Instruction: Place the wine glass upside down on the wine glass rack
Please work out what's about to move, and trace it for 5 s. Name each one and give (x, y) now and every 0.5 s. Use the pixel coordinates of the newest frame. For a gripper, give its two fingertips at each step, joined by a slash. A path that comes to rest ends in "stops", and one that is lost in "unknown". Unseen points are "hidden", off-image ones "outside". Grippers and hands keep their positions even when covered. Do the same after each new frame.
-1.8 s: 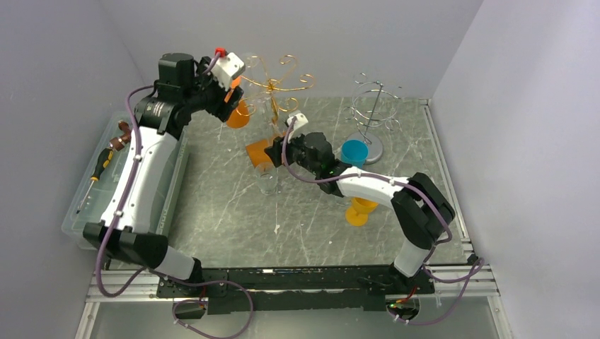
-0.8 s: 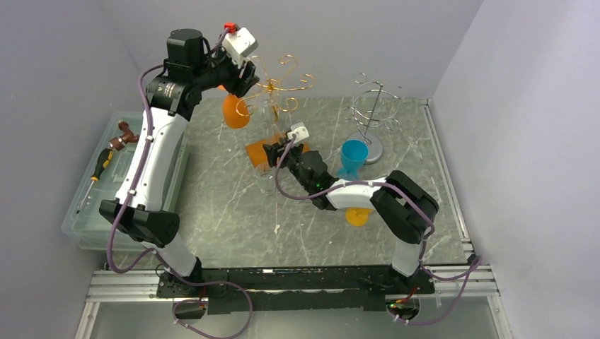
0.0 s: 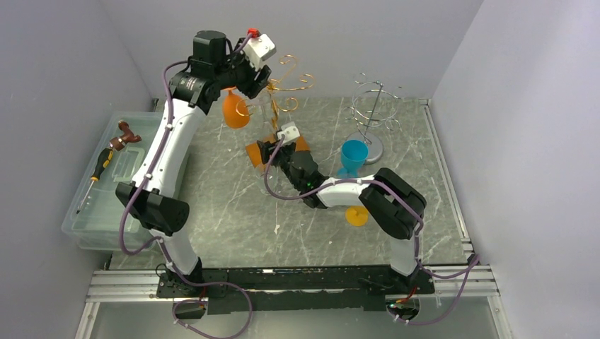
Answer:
clear tall stemmed glass: (263, 120) (263, 122) (259, 125) (255, 127) (252, 129) stops
robot's left gripper: (257, 67)/(269, 83) (266, 72)/(277, 86) (268, 78)/(278, 91) (269, 79)/(279, 91) (268, 78)/(278, 91) (267, 79)/(277, 92) (266, 78)/(278, 93) (259, 68)/(277, 89) (260, 78)/(273, 92) (270, 86)/(279, 100) (269, 86)/(279, 99)
robot's right gripper: (258, 141)/(273, 134) (256, 143)/(270, 136) (251, 140)/(265, 133) (248, 143)/(262, 135) (248, 148)/(262, 139) (251, 149)/(266, 139) (252, 151)/(276, 136) (281, 122)/(305, 110) (300, 68)/(326, 66) (303, 74)/(317, 74) (307, 78)/(309, 78)

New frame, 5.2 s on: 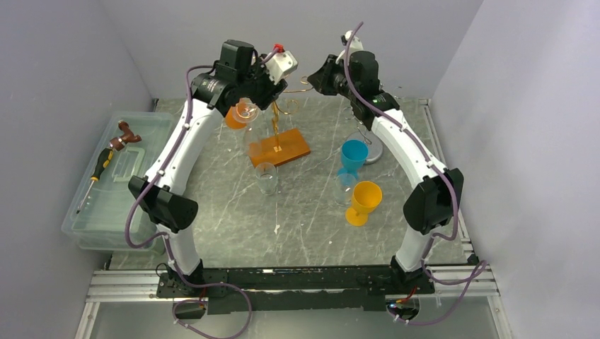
orange wine glass: (235, 106) (238, 108) (242, 106) (245, 102) (247, 98) (245, 98) (245, 98) (246, 98) (246, 99) (250, 95) (258, 88)
clear tall stemmed glass: (252, 132) (251, 133) (249, 132) (248, 130) (251, 126) (249, 126) (249, 125) (249, 125) (250, 125) (251, 122) (250, 113)
robot's left gripper: (268, 85)/(277, 98) (271, 84)/(280, 97) (272, 84)/(281, 96) (277, 85)/(284, 96) (274, 75)/(290, 98) (262, 65)/(282, 88) (265, 65)/(279, 78) (273, 87)/(280, 93) (277, 89)/(278, 90) stops
robot's right gripper: (308, 79)/(310, 79) (310, 82)/(312, 82) (312, 84)/(314, 85) (315, 89)/(317, 90) (315, 88)/(317, 89) (313, 87)/(316, 88) (314, 88)/(316, 89) (315, 88)/(317, 89) (316, 91)/(318, 92) (315, 95)/(317, 96) (310, 98)/(312, 99)

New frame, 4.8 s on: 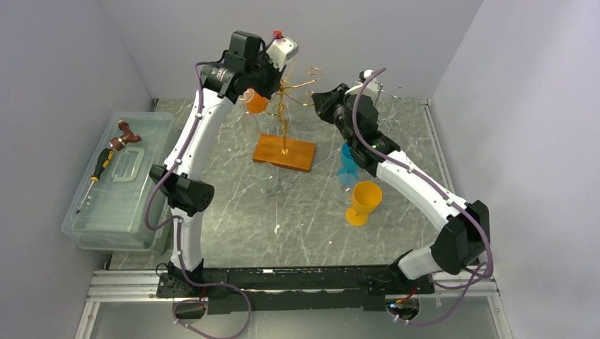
gold wine glass rack with wooden base: (284, 116) (280, 114) (279, 113) (287, 115) (298, 115) (298, 114) (286, 113) (280, 113) stops
orange wine glass: (254, 92) (264, 83) (266, 81) (284, 77) (304, 77) (303, 76) (276, 76) (269, 78) stops
clear tall stemmed glass: (251, 119) (249, 105) (248, 101) (261, 90) (279, 81) (279, 81) (256, 93) (247, 97) stops
clear stemmed glass: hidden (292, 80) (292, 80) (308, 85) (325, 90) (325, 88) (304, 81) (294, 80) stops
robot's left gripper: (277, 87)/(278, 88) (274, 85)/(275, 86) (267, 80)/(275, 87) (260, 72)/(276, 86) (260, 76)/(274, 89) (265, 78)/(276, 88) (251, 86)/(260, 93) (247, 83)/(260, 94) (235, 70)/(260, 89) (221, 111)/(247, 129) (224, 135)/(247, 153)
robot's right gripper: (313, 97)/(315, 98) (301, 103)/(302, 104) (294, 108)/(296, 109) (282, 115)/(292, 117) (288, 114)/(299, 115) (295, 110)/(307, 112) (298, 109)/(308, 111) (298, 123)/(309, 124) (305, 126)/(318, 126) (280, 175)/(295, 174) (272, 173)/(286, 172)

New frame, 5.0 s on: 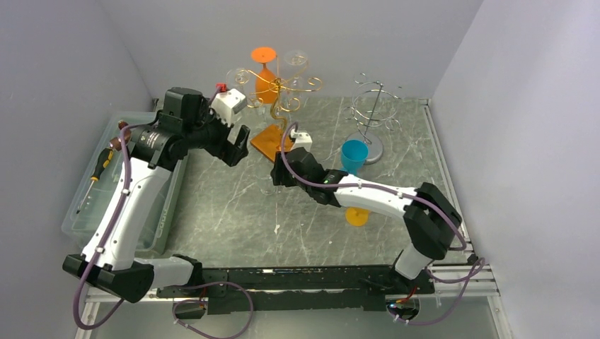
clear wine glass: (267, 178) (267, 178) (270, 181) (275, 192) (279, 193) (280, 193) (280, 195) (278, 198) (268, 198) (253, 189) (255, 179)
robot's left gripper: (224, 134)/(247, 153) (226, 140)/(248, 160) (232, 157)/(251, 177) (237, 175)/(252, 194) (249, 186)/(259, 197) (255, 198)/(263, 207) (253, 190)/(263, 202) (260, 197)/(262, 200) (254, 192)/(254, 192) (242, 173)/(242, 173) (246, 157)/(246, 157)
robot's right gripper: (272, 173)/(286, 171) (270, 172)/(278, 172) (284, 182)/(285, 182) (286, 192)/(287, 192) (292, 200)/(292, 200) (292, 201)/(292, 201) (291, 203)/(291, 203) (290, 204)/(291, 204) (287, 211)/(302, 207) (272, 202)/(290, 190) (253, 202)/(265, 187)

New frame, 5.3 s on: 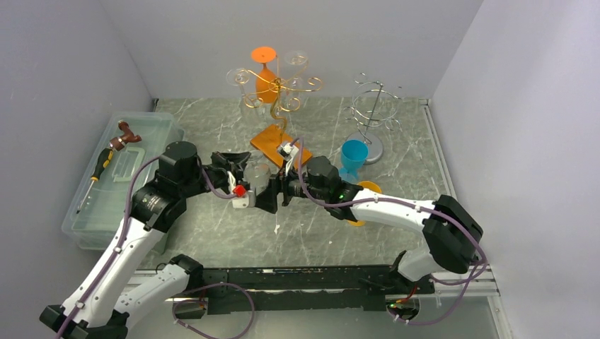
robot's left gripper: (250, 157)/(250, 157) (251, 160)/(251, 160) (253, 158)/(253, 158) (250, 125)/(254, 152) (219, 94)/(243, 124) (211, 99)/(239, 126) (204, 99)/(234, 124) (205, 101)/(234, 126) (217, 107)/(240, 128) (224, 95)/(241, 116) (244, 94)/(253, 113)
robot's right gripper: (250, 201)/(261, 187) (254, 194)/(266, 176) (255, 191)/(264, 179) (255, 173)/(268, 161) (260, 144)/(275, 134) (254, 132)/(271, 123) (256, 127)/(273, 119) (256, 124)/(273, 117) (263, 127)/(280, 119) (275, 127)/(292, 119) (274, 131)/(290, 124)

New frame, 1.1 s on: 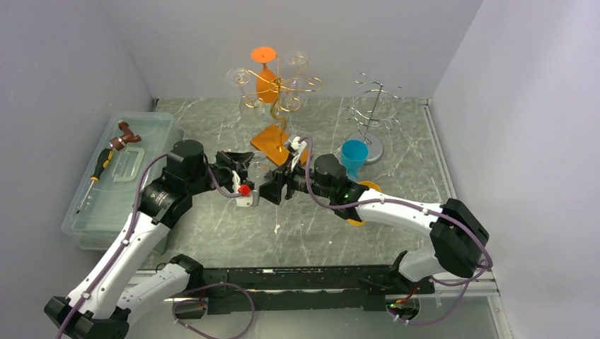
orange wine glass: (266, 78) (265, 79) (264, 80) (263, 81) (262, 81) (261, 82) (259, 83) (258, 84) stops
clear tall stemmed glass: (247, 97) (246, 99) (245, 100) (244, 101) (244, 103) (243, 104) (242, 105) (241, 107) stops
robot's left gripper: (253, 157)/(253, 157) (246, 117)/(254, 147) (214, 92)/(241, 122) (209, 100)/(238, 126) (204, 99)/(234, 124) (205, 102)/(234, 126) (217, 105)/(239, 125) (230, 93)/(245, 115) (246, 95)/(253, 112) (245, 92)/(251, 108) (249, 98)/(251, 105)
robot's right gripper: (254, 189)/(263, 177) (258, 167)/(272, 157) (258, 141)/(274, 131) (254, 130)/(270, 121) (257, 126)/(274, 118) (257, 125)/(273, 117) (266, 128)/(283, 120) (275, 128)/(293, 121) (273, 132)/(290, 124) (265, 140)/(281, 132) (261, 147)/(276, 138)

